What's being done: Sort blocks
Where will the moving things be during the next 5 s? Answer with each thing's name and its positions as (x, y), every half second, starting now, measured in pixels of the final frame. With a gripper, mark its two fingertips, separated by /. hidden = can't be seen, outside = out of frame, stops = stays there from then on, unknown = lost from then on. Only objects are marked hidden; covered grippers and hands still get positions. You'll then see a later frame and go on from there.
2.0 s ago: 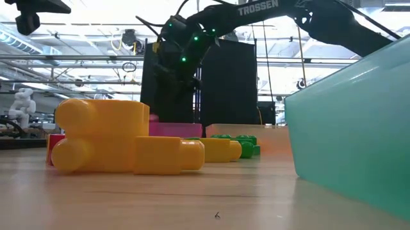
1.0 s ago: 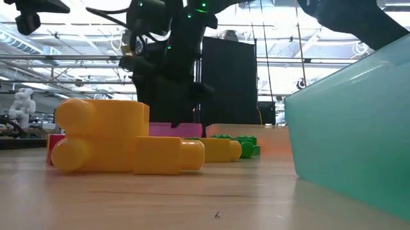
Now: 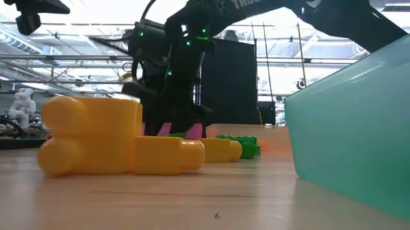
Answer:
long green block: (172, 144) (161, 116) (169, 133) hidden hidden hidden hidden (177, 103) hidden hidden hidden
green block: (238, 148) (238, 148) (239, 148) (240, 148) (240, 148) (240, 148) (244, 148) (261, 149) stops
small green block: (247, 145) (247, 145) (247, 145) (247, 145) (247, 145) (247, 145) (249, 145) (262, 145) stops
robot's right gripper: (156, 148)/(172, 149) (151, 107)/(165, 112) (156, 111)/(172, 116) (148, 107)/(171, 116) (190, 120)/(181, 117) (180, 137)/(164, 129) (177, 154)/(168, 149) (170, 113)/(170, 113) (229, 0)/(229, 0) outside outside

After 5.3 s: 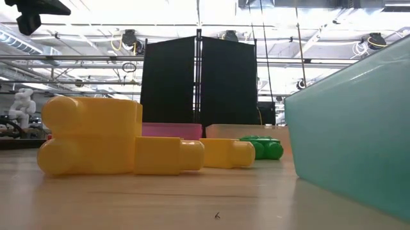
small yellow block: (226, 153) (226, 153) (226, 153) (226, 153) (231, 153) (241, 153) (241, 153) (239, 153) (233, 139) (226, 121) (219, 103)
robot's left gripper: (70, 15)/(70, 15) (70, 15)/(70, 15) (67, 20)/(67, 20) (67, 20)/(67, 20) (67, 20)/(67, 20) (67, 20)/(67, 20) (65, 24)/(65, 24) stops
robot's right gripper: outside/(341, 25) (204, 54)/(204, 71) (210, 94)/(212, 110) (214, 143)/(222, 146) (205, 151)/(213, 149) (198, 126)/(199, 126) (239, 89)/(217, 98) (252, 148)/(223, 148) (237, 173)/(225, 170) (188, 116)/(183, 116) (214, 106)/(215, 105)

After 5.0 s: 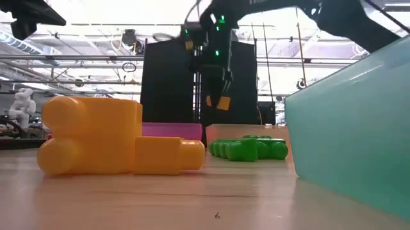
large yellow block: (91, 135) (91, 135) (91, 135) (94, 136) (98, 136) (143, 99) (193, 55) (221, 63) (236, 94) (236, 118) hidden
small yellow block: (168, 155) (168, 155) (168, 155) (174, 155) (180, 155) (184, 155) (188, 155) stops
robot's left gripper: (65, 26)/(65, 26) (65, 26)/(65, 26) (65, 26)/(65, 26) (65, 26)/(65, 26) (65, 26)/(65, 26) (64, 26)/(64, 26) (64, 26)/(64, 26) (64, 26)/(64, 26) (58, 36)/(58, 36) stops
robot's right gripper: (215, 107)/(217, 106) (217, 110)/(226, 110) (173, 65)/(173, 85) (101, 68)/(118, 100) (69, 125)/(106, 138) (101, 163)/(129, 163) (163, 49)/(174, 58) (220, 74)/(228, 73) (223, 103)/(234, 105) (223, 109)/(241, 111) (198, 45)/(207, 61)

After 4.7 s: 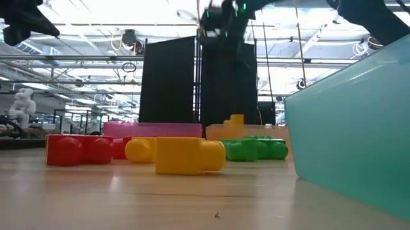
small yellow block: (190, 155) (190, 155) (199, 155) (209, 155) (256, 153) (268, 153) (268, 153) (268, 153) (255, 140) (240, 108) (239, 91)
teal plastic bin: (356, 129) (356, 129) (356, 129) (356, 129) (356, 129) (356, 129) (356, 129) (358, 130) (363, 132) stops
robot's right gripper: (210, 85)/(225, 93) (195, 34)/(197, 56) (212, 124)/(177, 120) (211, 186)/(183, 171) (195, 177)/(194, 177) (222, 84)/(221, 89) (242, 123)/(237, 123) (271, 156)/(258, 145) (267, 161)/(261, 156) (224, 92)/(223, 91) (238, 95)/(243, 95)

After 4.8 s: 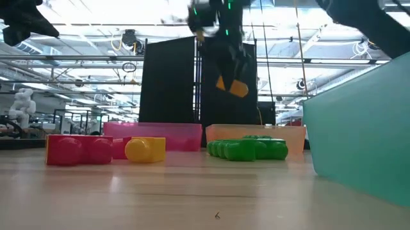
small yellow block: (232, 86) (250, 98) (262, 112) hidden hidden hidden hidden hidden hidden hidden hidden
small green block: (262, 145) (262, 145) (262, 145) (262, 145) (262, 145) (262, 145) (259, 145) (265, 145) (269, 145) (275, 146) (277, 141)
robot's left gripper: (58, 37)/(58, 37) (48, 47)/(48, 47) stops
robot's right gripper: (230, 89)/(233, 89) (245, 100)/(251, 100) (268, 114)/(277, 113) (256, 78)/(268, 84) (266, 98)/(272, 99) (249, 124)/(271, 125) (244, 142)/(268, 143) (250, 139)/(270, 138) (254, 134)/(274, 133) (267, 154)/(288, 154) (272, 155)/(282, 155)

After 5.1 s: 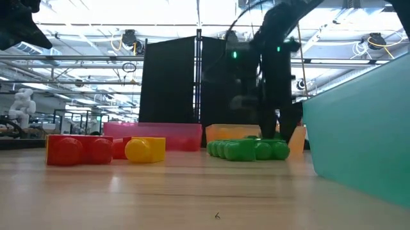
green block: (268, 149) (268, 149) (268, 149) (268, 149) (268, 149) (268, 149) (268, 146) (266, 140) (259, 138) (250, 107) hidden
robot's right gripper: (272, 152)/(282, 152) (298, 77)/(308, 81) outside outside (297, 64)/(316, 76) (277, 96)/(273, 95) (276, 135)/(271, 132) (277, 163)/(271, 159) (268, 157)/(267, 156) (269, 102)/(268, 104) outside

